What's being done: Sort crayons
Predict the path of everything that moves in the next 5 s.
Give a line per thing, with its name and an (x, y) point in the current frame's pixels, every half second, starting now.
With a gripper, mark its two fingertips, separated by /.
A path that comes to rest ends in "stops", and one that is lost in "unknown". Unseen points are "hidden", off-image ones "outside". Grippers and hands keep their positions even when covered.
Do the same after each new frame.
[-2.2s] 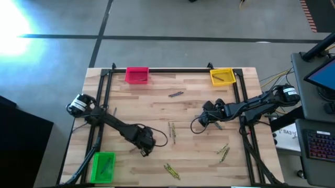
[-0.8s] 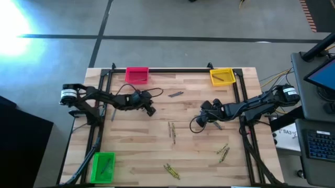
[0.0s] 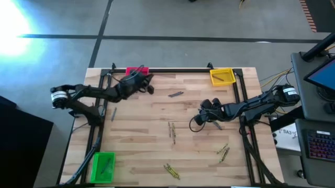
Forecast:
dark crayon: (152, 76) hidden hidden (135, 77) stops
blue-gray crayon: (114, 114) (114, 114) (114, 114) (114, 114) (114, 114) (114, 114) (114, 114) (114, 114) (114, 114) (115, 114) (122, 111)
robot's left gripper: (153, 75)/(153, 75) (145, 66)/(145, 66) (139, 65)/(140, 65) (138, 73)/(141, 75) (131, 95)/(135, 97) (123, 105)/(127, 107) (118, 110)/(122, 112) (113, 109)/(118, 112) (112, 111)/(115, 113) (118, 111)/(118, 111) (135, 102)/(135, 102)

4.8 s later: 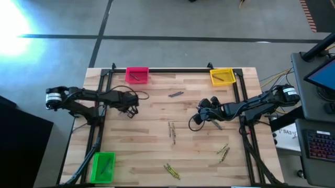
blue-gray crayon: (122, 111) hidden hidden (142, 69) (143, 71) (145, 73) stops
purple-gray crayon: (175, 94) (175, 94) (175, 94) (175, 94) (175, 94) (175, 94) (175, 94) hidden hidden (173, 84) (174, 83)
robot's left gripper: (125, 107)/(125, 107) (146, 87)/(146, 87) (143, 64)/(143, 64) (139, 66)/(140, 66) (134, 67)/(138, 69) (144, 86)/(146, 90) (147, 93)/(149, 97) (148, 96)/(150, 99) stops
robot's right gripper: (197, 108)/(198, 106) (197, 108)/(198, 106) (197, 108)/(198, 106) (197, 108)/(198, 106) (196, 107)/(198, 105) (191, 98)/(192, 96) (179, 96)/(181, 92) (172, 96)/(173, 91) (178, 92)/(179, 88) (175, 84)/(176, 80) (175, 85)/(175, 84)

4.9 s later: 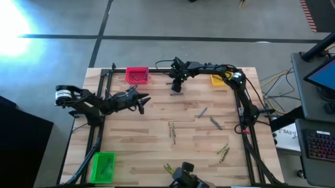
purple-gray crayon: (173, 83) (181, 81) hidden hidden hidden hidden (217, 78) stops
robot's left gripper: (149, 95)/(151, 98) (149, 95)/(151, 98) (148, 98)/(150, 101) (151, 95)/(153, 98) (154, 93)/(156, 95) (155, 93)/(156, 96) (154, 95)/(156, 98) stops
robot's right gripper: (175, 86)/(176, 84) (182, 82)/(182, 82) (195, 81)/(195, 81) (215, 80)/(215, 80) (223, 76)/(225, 75) (216, 84)/(219, 81) (210, 101)/(212, 98) (213, 117)/(215, 115) (217, 123)/(219, 120) (219, 123)/(220, 121) (216, 121)/(216, 121)

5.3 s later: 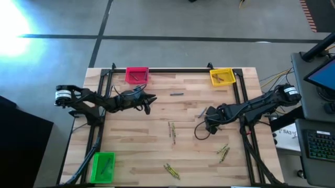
olive green crayon: hidden (190, 125) (189, 124) (194, 116) (202, 107) hidden (196, 85) (182, 90) (178, 95) (174, 100) (173, 100)
robot's left gripper: (156, 96)/(157, 98) (156, 96)/(157, 98) (156, 96)/(157, 98) (156, 96)/(157, 98) (154, 99)/(155, 100) (155, 95)/(156, 97) (144, 87)/(146, 89) (145, 90)/(147, 91) (145, 90)/(146, 91) (156, 96)/(156, 98) (164, 95)/(164, 97)
robot's right gripper: (213, 119)/(214, 119) (200, 122)/(200, 122) (189, 130)/(189, 130) (199, 112)/(199, 112) (203, 105)/(203, 105) (198, 98)/(198, 98) (197, 87)/(197, 87) (184, 92)/(184, 91) (182, 98)/(182, 98) (174, 105)/(174, 105) (173, 104)/(173, 104)

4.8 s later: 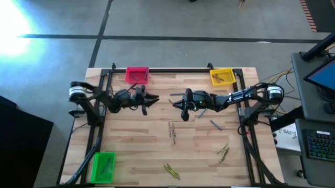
olive green crayon: (172, 103) (173, 96) (176, 96) (177, 95) (178, 92) (190, 84) hidden hidden hidden (223, 79) (223, 79)
robot's left gripper: (159, 97)/(160, 99) (165, 88)/(165, 90) (169, 87)/(169, 90) (175, 88)/(175, 96) (175, 87)/(174, 94) (174, 90)/(173, 97) (157, 90)/(158, 94) (156, 92)/(157, 96) (155, 91)/(157, 94) (156, 90)/(158, 93) (157, 89)/(158, 91)
robot's right gripper: (173, 104)/(173, 104) (175, 97)/(175, 97) (177, 97)/(177, 97) (178, 96)/(178, 95) (180, 91)/(181, 91) (183, 90)/(183, 90) (211, 75)/(211, 75) (220, 76)/(222, 75) (212, 87)/(216, 84) (200, 106)/(203, 103) (205, 124)/(207, 121)

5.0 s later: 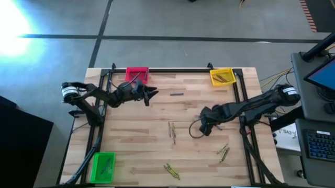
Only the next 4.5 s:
yellow-green crayon: (222, 149) (222, 149) (222, 149) (222, 149) hidden (215, 146) (205, 130) (186, 111) (176, 106) (174, 103)
robot's left gripper: (157, 89)/(158, 91) (162, 95)/(163, 97) (163, 92)/(164, 95) (163, 93)/(164, 95) (163, 92)/(163, 95) (163, 94)/(163, 97) (163, 93)/(164, 95) (166, 96)/(166, 100) (173, 98)/(172, 105) (175, 99)/(175, 102)
robot's right gripper: (205, 124)/(207, 121) (215, 129)/(218, 126) (219, 139)/(222, 136) (223, 149)/(224, 145) (223, 149)/(223, 145) (219, 146)/(219, 144) (207, 131)/(207, 131) (185, 111)/(186, 111) (174, 105)/(174, 105) (174, 103)/(174, 103)

